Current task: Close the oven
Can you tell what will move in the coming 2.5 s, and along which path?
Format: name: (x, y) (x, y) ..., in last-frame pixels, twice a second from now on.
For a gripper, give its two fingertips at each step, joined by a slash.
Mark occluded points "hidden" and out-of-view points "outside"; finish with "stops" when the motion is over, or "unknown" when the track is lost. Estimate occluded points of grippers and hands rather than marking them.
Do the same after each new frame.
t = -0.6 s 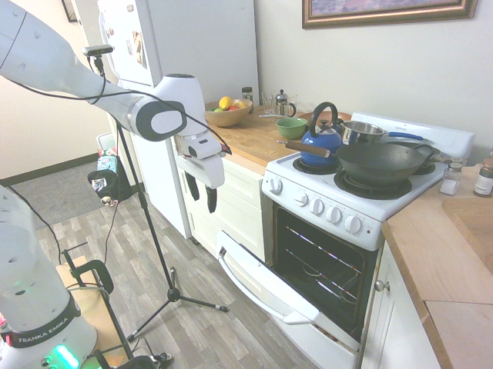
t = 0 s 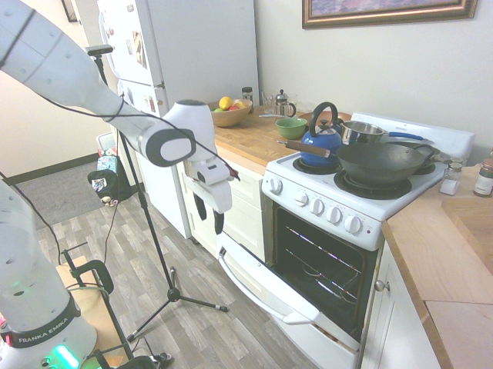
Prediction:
white oven door: (287, 301) (287, 301) (287, 301) (287, 300) (292, 298) (296, 295)
gripper: (221, 235)/(208, 222) (227, 263)/(214, 248) (244, 278)/(231, 263) (248, 286)/(234, 271) (254, 289)/(240, 274) (263, 278)/(248, 265)

